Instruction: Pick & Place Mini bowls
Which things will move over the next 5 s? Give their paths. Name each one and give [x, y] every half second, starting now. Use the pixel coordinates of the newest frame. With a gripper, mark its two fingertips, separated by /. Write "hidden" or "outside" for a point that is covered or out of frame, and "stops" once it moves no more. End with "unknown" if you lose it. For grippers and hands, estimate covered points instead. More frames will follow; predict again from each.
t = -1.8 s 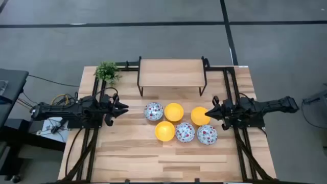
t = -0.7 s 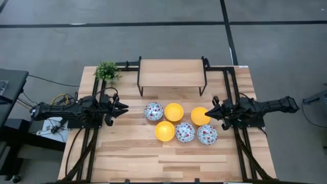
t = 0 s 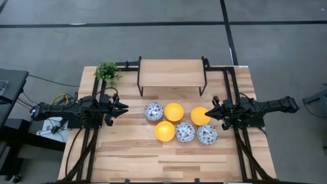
robot's left gripper: [129, 108]/[129, 111] [129, 108]/[129, 111] [129, 107]/[129, 110] [126, 102]/[125, 105] [119, 98]/[119, 101] [122, 91]/[121, 94] [137, 97]/[136, 100] [138, 103]/[138, 106] [141, 104]/[140, 107] stops
robot's right gripper: [205, 114]/[205, 114] [205, 114]/[205, 114] [205, 114]/[205, 114] [207, 107]/[207, 107] [219, 97]/[219, 97] [218, 86]/[218, 86] [203, 94]/[203, 94] [206, 108]/[206, 108] [197, 114]/[197, 114] [187, 120]/[187, 120] [186, 125]/[186, 122]

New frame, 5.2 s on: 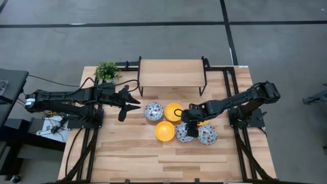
floral patterned mini bowl: [185, 132] [185, 132] [185, 132] [185, 133] [186, 136] [187, 133] [189, 127] [189, 110] [188, 93] [188, 85] [188, 76]
robot's left gripper: [141, 104]/[141, 107] [141, 104]/[141, 107] [141, 104]/[141, 107] [141, 104]/[141, 107] [141, 104]/[141, 107] [141, 104]/[141, 107] [141, 103]/[141, 107] [141, 103]/[141, 106] [142, 96]/[142, 100] [142, 87]/[143, 91] [144, 88]/[145, 92]
robot's right gripper: [186, 125]/[186, 122] [185, 123]/[186, 120] [186, 125]/[186, 122] [185, 124]/[185, 124] [186, 127]/[186, 127] [186, 124]/[186, 124] [187, 117]/[187, 117] [188, 100]/[188, 100] [188, 83]/[188, 83] [190, 67]/[190, 67] [191, 64]/[191, 64]

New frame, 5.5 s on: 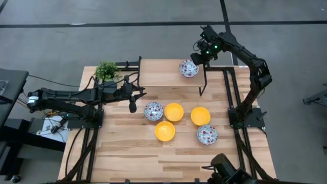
robot's left gripper: [146, 89]/[147, 93] [146, 89]/[147, 93] [146, 90]/[147, 93] [146, 90]/[147, 93] [146, 89]/[147, 93] [146, 90]/[147, 94] [147, 94]/[147, 98] [149, 100]/[149, 104] [158, 115]/[158, 119] [162, 121]/[162, 125] [163, 133]/[163, 136]
robot's right gripper: [195, 65]/[195, 65] [194, 65]/[194, 65] [194, 66]/[195, 66] [194, 66]/[196, 65] [194, 65]/[198, 63] [199, 61]/[203, 58] [205, 64]/[207, 61] [209, 90]/[209, 86] [211, 114]/[213, 111] [212, 129]/[214, 126] [213, 132]/[215, 128]

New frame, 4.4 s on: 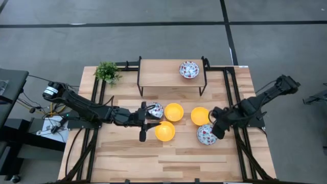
floral patterned mini bowl: [207, 134] [207, 134] [207, 134] [207, 134] [208, 136] [208, 138] [209, 140] [206, 138] [203, 136] [196, 107] [189, 85]
robot's left gripper: [161, 120]/[161, 124] [163, 131]/[163, 134] [162, 136]/[162, 140] [162, 136]/[162, 140] [162, 136]/[162, 140] [162, 136]/[162, 140] [162, 136]/[162, 140] [163, 136]/[162, 140] [163, 132]/[163, 136] [161, 108]/[162, 111] [159, 96]/[160, 99]
robot's right gripper: [212, 129]/[214, 125] [213, 131]/[215, 128] [213, 131]/[215, 127] [212, 129]/[214, 125] [213, 130]/[214, 126] [212, 131]/[213, 128] [212, 133]/[212, 132] [210, 139]/[210, 139] [204, 127]/[204, 127] [199, 97]/[199, 97] [194, 81]/[194, 81]

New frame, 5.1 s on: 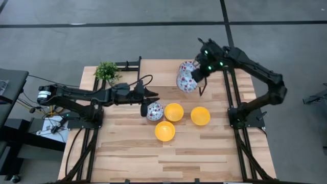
floral patterned mini bowl: [187, 81] [185, 65] [190, 59] [188, 61] [198, 67] [197, 67] [192, 66] stops
robot's left gripper: [159, 95]/[159, 98] [157, 88]/[158, 91] stops
robot's right gripper: [192, 77]/[192, 77] [191, 63]/[192, 63] [195, 57]/[195, 57] [194, 59]/[194, 59] [205, 63]/[205, 63] [203, 65]/[203, 65] [197, 64]/[197, 64] stops

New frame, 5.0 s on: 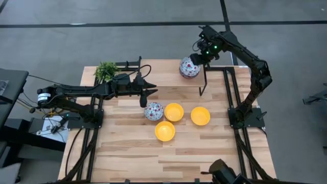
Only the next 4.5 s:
robot's right gripper: [196, 65]/[197, 65] [196, 65]/[196, 65] [196, 65]/[197, 65] [196, 65]/[197, 65] [197, 64]/[198, 64] [197, 65]/[198, 64] [195, 65]/[198, 64] [199, 53]/[202, 52] [206, 44]/[208, 43] [208, 49]/[210, 46]

